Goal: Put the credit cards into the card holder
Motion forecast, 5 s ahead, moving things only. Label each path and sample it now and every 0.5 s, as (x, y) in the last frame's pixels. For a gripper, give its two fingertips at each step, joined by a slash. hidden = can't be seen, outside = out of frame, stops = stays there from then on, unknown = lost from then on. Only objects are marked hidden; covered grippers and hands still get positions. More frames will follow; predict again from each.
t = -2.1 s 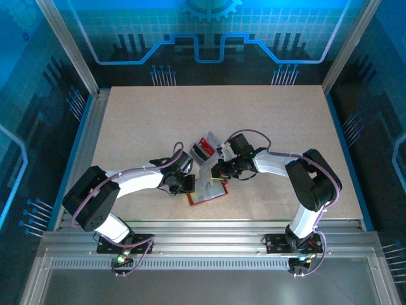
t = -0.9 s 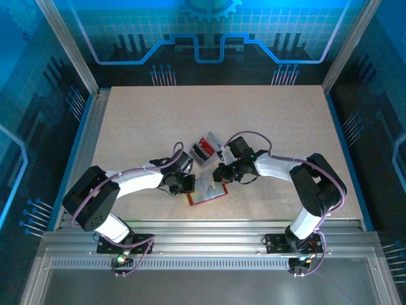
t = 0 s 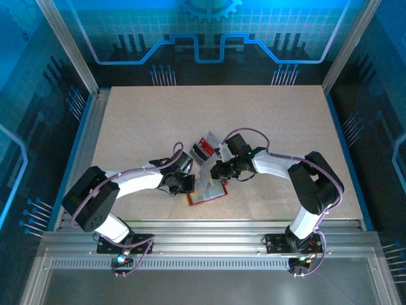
silver credit card: (206, 178) (205, 175) (204, 174) (203, 175) (203, 181) (204, 186) (204, 188) (201, 189) (199, 190) stops
robot's left gripper: (191, 190)/(192, 190) (191, 190)/(192, 190) (191, 190)/(192, 190) (191, 190)/(192, 190) (191, 190)/(192, 190) (191, 190)/(192, 190) (191, 190)/(192, 190) (189, 191)/(191, 191) (184, 194)/(184, 194) stops
robot's right gripper: (211, 177)/(211, 177) (209, 174)/(210, 174) (207, 171)/(208, 171) (207, 174)/(207, 174) (209, 181)/(209, 181) (211, 186)/(212, 186) (210, 188)/(211, 188) (205, 189)/(205, 189) (205, 189)/(205, 189) (202, 190)/(203, 190) (205, 187)/(210, 187)

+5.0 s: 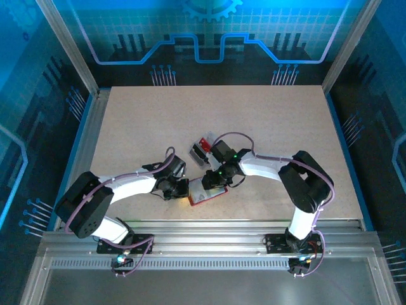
robot's left gripper: (187, 195)/(187, 195) (187, 195)/(187, 195) (187, 195)/(187, 195) (187, 195)/(187, 195) (192, 194)/(192, 194) (193, 193)/(193, 193) (188, 191)/(188, 191) (178, 187)/(185, 185) (188, 168)/(196, 165) (198, 148)/(202, 147) (202, 149)/(203, 148)
robot's right gripper: (205, 188)/(209, 187) (210, 173)/(214, 172) (210, 182)/(215, 178) (211, 181)/(212, 180) (206, 182)/(208, 181) (198, 182)/(205, 181) (192, 174)/(198, 173) (215, 141)/(225, 139) stops

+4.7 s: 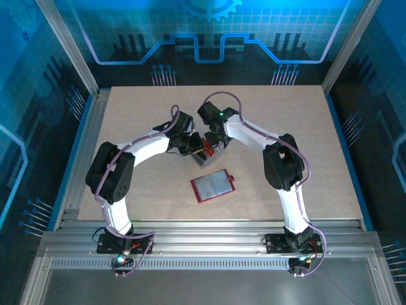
robot's right gripper: (214, 144)/(223, 139) (215, 141)/(223, 137) (215, 142)/(223, 137) (215, 142)/(222, 138) (215, 142)/(223, 138) (216, 141)/(224, 136) (217, 139)/(222, 136) (217, 139)/(219, 137) (215, 140)/(215, 140) (214, 134)/(214, 133) (220, 144)/(220, 144)

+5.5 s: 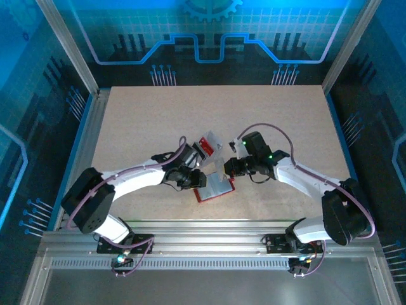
silver credit card: (221, 169) (217, 173) (214, 175) (212, 177) (210, 178) (211, 180) (212, 184) (210, 184) (209, 185) (206, 186) (204, 188)
robot's left gripper: (199, 186)/(204, 185) (199, 189)/(203, 189) (197, 190)/(201, 190) (197, 190)/(200, 190) (197, 190)/(200, 190) (197, 190)/(200, 190) (197, 190)/(200, 190) (197, 190)/(200, 190) (192, 188)/(192, 187) stops
robot's right gripper: (224, 169)/(225, 169) (220, 172)/(220, 172) (216, 176)/(217, 176) (215, 177)/(215, 177) (213, 179)/(214, 179) (215, 181)/(215, 181) (217, 184)/(217, 184) (214, 186)/(214, 186) (213, 186)/(214, 186) (210, 186)/(210, 186) (207, 188)/(207, 188)

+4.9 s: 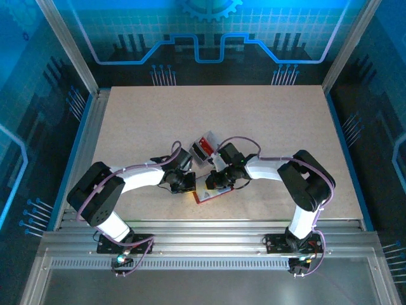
robot's left gripper: (194, 190)/(194, 190) (195, 189)/(196, 189) (195, 189)/(196, 189) (195, 189)/(196, 189) (195, 189)/(196, 189) (195, 189)/(196, 189) (195, 189)/(196, 189) (195, 189)/(196, 189) (196, 189)/(196, 189) (192, 189)/(192, 189) (179, 183)/(182, 182)
robot's right gripper: (207, 188)/(207, 188) (207, 189)/(212, 188) (207, 191)/(214, 190) (210, 184)/(218, 182) (220, 178)/(226, 175) (218, 181)/(221, 180) (216, 179)/(216, 179) (208, 183)/(208, 183) (206, 183)/(206, 183) (198, 185)/(202, 183) (193, 183)/(199, 181)

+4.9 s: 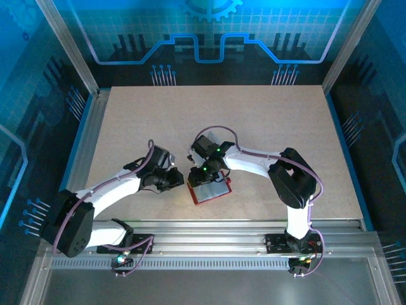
robot's left gripper: (181, 183)/(183, 182) (178, 182)/(184, 180) (195, 153)/(198, 152) (206, 146)/(206, 146) stops
robot's right gripper: (192, 185)/(197, 184) (204, 148)/(213, 145) (213, 142)/(222, 138) (214, 141)/(223, 137) (215, 142)/(223, 138) (215, 140)/(223, 136) (216, 139)/(222, 135) (216, 139)/(220, 136) (213, 138)/(220, 134) (213, 141)/(220, 138) (213, 141)/(218, 138)

